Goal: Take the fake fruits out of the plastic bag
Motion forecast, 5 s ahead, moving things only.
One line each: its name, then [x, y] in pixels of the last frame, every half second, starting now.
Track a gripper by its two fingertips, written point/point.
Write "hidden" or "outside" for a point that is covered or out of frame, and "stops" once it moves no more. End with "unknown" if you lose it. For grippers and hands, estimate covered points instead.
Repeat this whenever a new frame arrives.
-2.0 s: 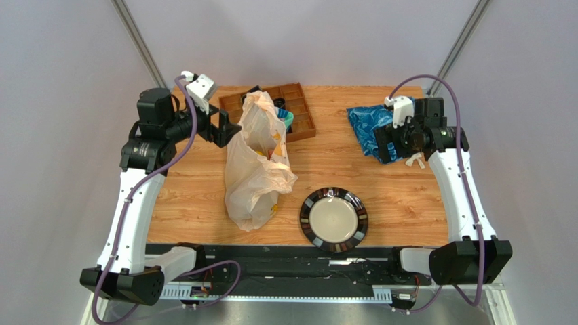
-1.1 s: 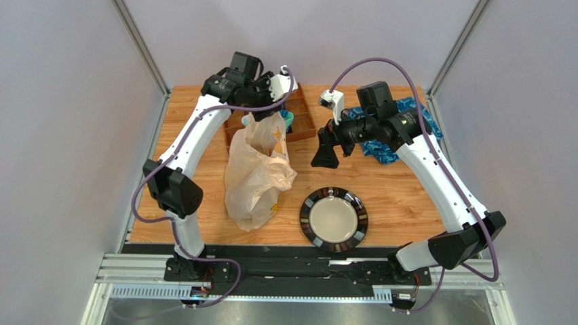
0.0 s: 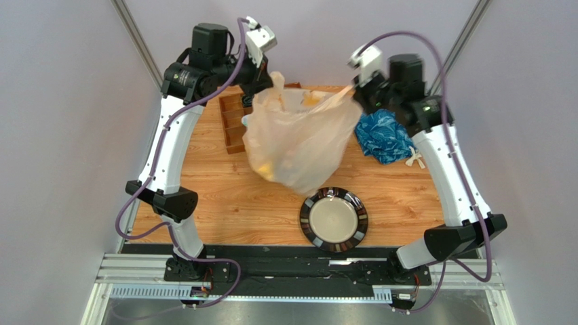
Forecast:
translucent plastic bag: [299, 134] [333, 124] [345, 137] [348, 144] [341, 145] [334, 145] [329, 141] [327, 141] [330, 141] stops
dark red apple: hidden hidden [343, 149] hidden hidden hidden hidden hidden hidden [343, 188] [353, 216]
yellow pear: [266, 170] hidden [325, 149] [325, 149] [324, 154] [322, 159] hidden hidden hidden [320, 154] [322, 153]
watermelon slice: hidden [327, 117] [330, 132] [331, 142] hidden hidden [318, 135] [317, 136] [320, 137] stops
robot's left gripper: [275, 84]/[275, 84] [303, 91]/[303, 91] [311, 133]/[311, 133] [316, 126]/[316, 126] [300, 121]/[300, 121] [297, 132]/[297, 132] [297, 124]/[297, 124] [295, 126]/[295, 126] [296, 123]/[296, 123] stops
robot's right gripper: [353, 98]/[353, 98] [391, 120]/[391, 120] [380, 141]/[406, 121] [337, 152]/[339, 150] [346, 155]/[347, 153] [343, 161]/[350, 152] [331, 150]/[345, 137] [335, 153]/[345, 144] [333, 133]/[345, 121] [329, 194]/[336, 180] [345, 224]/[349, 207]

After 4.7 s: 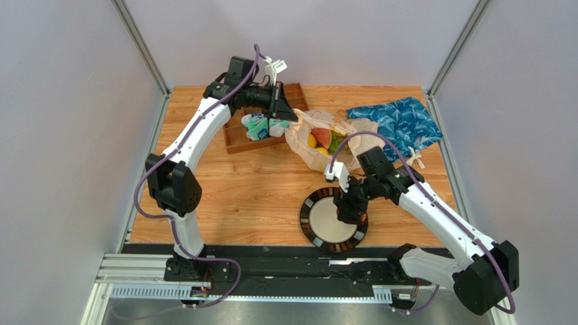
translucent plastic bag: [333, 141] [333, 141] [333, 141] [335, 140] [333, 142] [332, 147] [330, 151] [322, 146] [321, 143] [325, 138] [327, 137]
dark red apple: [351, 214] [355, 218] [339, 227] [322, 224] [330, 224] stops
yellow pear: [322, 153] [322, 154] [320, 154] [320, 158] [321, 154] [320, 157] [320, 161] [320, 158] [313, 152] [325, 157] [358, 207]
watermelon slice: [322, 138] [322, 138] [322, 138] [322, 131] hidden hidden [319, 138] hidden hidden [315, 128] [316, 130]
robot's left gripper: [297, 119]/[297, 119] [296, 121]/[296, 121] [296, 122]/[296, 122] [295, 128]/[295, 128] [295, 128]/[295, 128] [292, 130]/[292, 130] [292, 131]/[292, 131] [291, 135]/[291, 135] [289, 136]/[289, 136] [293, 128]/[293, 128] [293, 129]/[293, 129]
robot's right gripper: [339, 218]/[343, 201] [345, 220]/[351, 195] [325, 167]/[331, 155] [341, 145]/[349, 138] [325, 186]/[330, 176] [323, 179]/[327, 164] [321, 167]/[326, 160] [311, 160]/[329, 148] [313, 157]/[324, 149] [312, 155]/[320, 142] [346, 212]/[349, 194]

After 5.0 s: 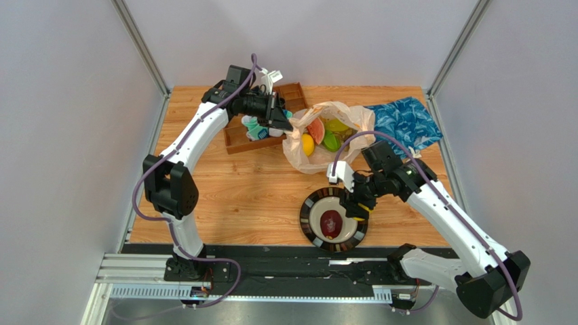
yellow pear: [361, 212] hidden hidden [353, 221] stops
yellow lemon: [307, 144] [308, 145] [308, 145] [308, 145] [308, 145] [307, 145] [306, 145] [305, 147] [305, 148] [315, 160] [329, 184]
robot's left gripper: [293, 129]/[293, 129] [290, 131]/[290, 131] [290, 132]/[290, 132] [291, 132]/[291, 132] [291, 132]/[291, 132] [288, 133]/[288, 133] [288, 142]/[288, 142] [285, 150]/[285, 150] [285, 150]/[285, 150] [290, 141]/[290, 141] [292, 135]/[292, 135]
robot's right gripper: [348, 215]/[350, 196] [353, 224]/[351, 206] [357, 228]/[348, 205] [366, 211]/[358, 183] [334, 162]/[339, 139] [324, 147]/[329, 138] [322, 161]/[329, 150] [303, 154]/[319, 143] [296, 150]/[310, 144] [305, 144]/[318, 135] [319, 200]/[321, 182]

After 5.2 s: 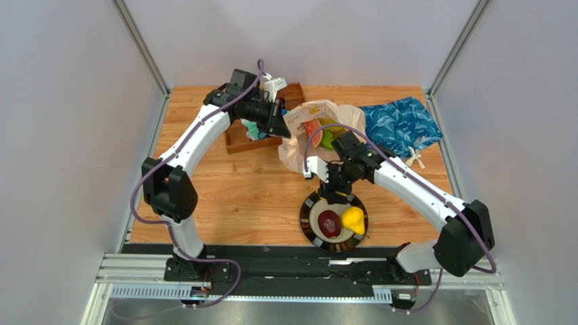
yellow lemon: [334, 193] [340, 195] [340, 203] [340, 203] [340, 203] [340, 203] [340, 203] [340, 203] hidden [340, 203] [340, 203]
watermelon slice: [312, 132] [312, 132] [312, 132] [313, 132] [315, 133] [317, 134] [332, 142] [344, 164] [326, 203] hidden [313, 205]
robot's left gripper: [291, 136]/[291, 136] [287, 137]/[287, 137] [287, 139]/[287, 139] [287, 142]/[287, 142] [290, 142]/[290, 142] [292, 146]/[292, 146] [297, 131]/[297, 131] [296, 123]/[296, 123] [273, 111]/[288, 120] [231, 118]/[249, 128] [225, 121]/[242, 128]
robot's right gripper: [330, 202]/[330, 184] [338, 208]/[338, 185] [312, 159]/[318, 136] [329, 175]/[335, 162] [310, 141]/[325, 128] [310, 135]/[321, 126] [325, 141]/[336, 130] [346, 167]/[354, 153] [338, 206]/[330, 188] [324, 205]/[309, 195] [321, 205]/[304, 197]

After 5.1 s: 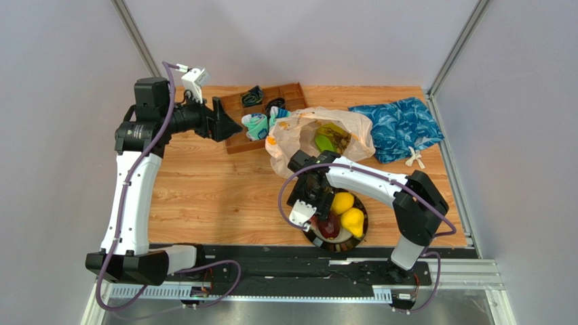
translucent plastic bag: [320, 142] [319, 143] [318, 143] [317, 144] [316, 141] [318, 141] [332, 151] [334, 151] stops
watermelon slice: [313, 205] [312, 206] [312, 207] [312, 207] [312, 207] [312, 207] [312, 217] stops
green starfruit: [324, 144] hidden hidden [331, 147] [332, 141] hidden hidden hidden hidden hidden [362, 150]
robot's left gripper: [224, 120]/[241, 127] [229, 118]/[244, 123] [259, 126]/[272, 132] [274, 143]/[279, 145] [281, 149]/[281, 149] [283, 143]/[283, 143] [287, 130]/[287, 130] [292, 105]/[292, 105] [293, 125]/[293, 125] [298, 144]/[298, 144] [299, 146]/[299, 146]
robot's right gripper: [321, 205]/[301, 195] [316, 193]/[295, 180] [319, 164]/[315, 141] [313, 156]/[318, 140] [322, 145]/[330, 130] [325, 143]/[330, 133] [324, 146]/[329, 134] [329, 114]/[336, 104] [336, 145]/[343, 135] [339, 169]/[350, 153] [347, 161]/[356, 151]

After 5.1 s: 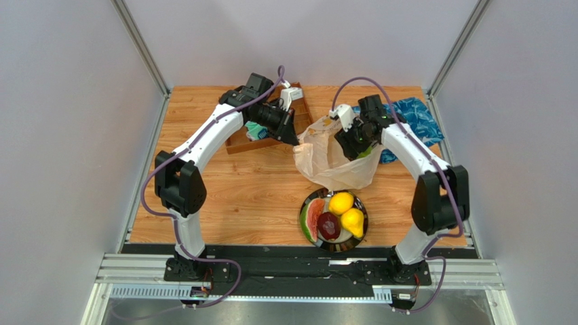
green starfruit: [362, 150] [354, 177] [344, 193] [331, 188] [327, 191] stops
robot's left gripper: [299, 146]/[299, 146] [303, 142]/[303, 142] [303, 139]/[303, 139] [296, 138]/[296, 138] [295, 139]/[295, 139] [296, 138]/[296, 138] [297, 134]/[297, 134] [301, 136]/[301, 136] [299, 145]/[299, 145] [303, 154]/[303, 154] [304, 158]/[304, 158]
robot's right gripper: [346, 155]/[355, 145] [343, 151]/[351, 138] [333, 211]/[332, 195] [321, 199]/[318, 185] [323, 208]/[319, 191] [326, 207]/[322, 186] [325, 163]/[334, 133] [333, 151]/[336, 147] [360, 180]/[364, 175] [360, 147]/[369, 141] [347, 143]/[355, 139]

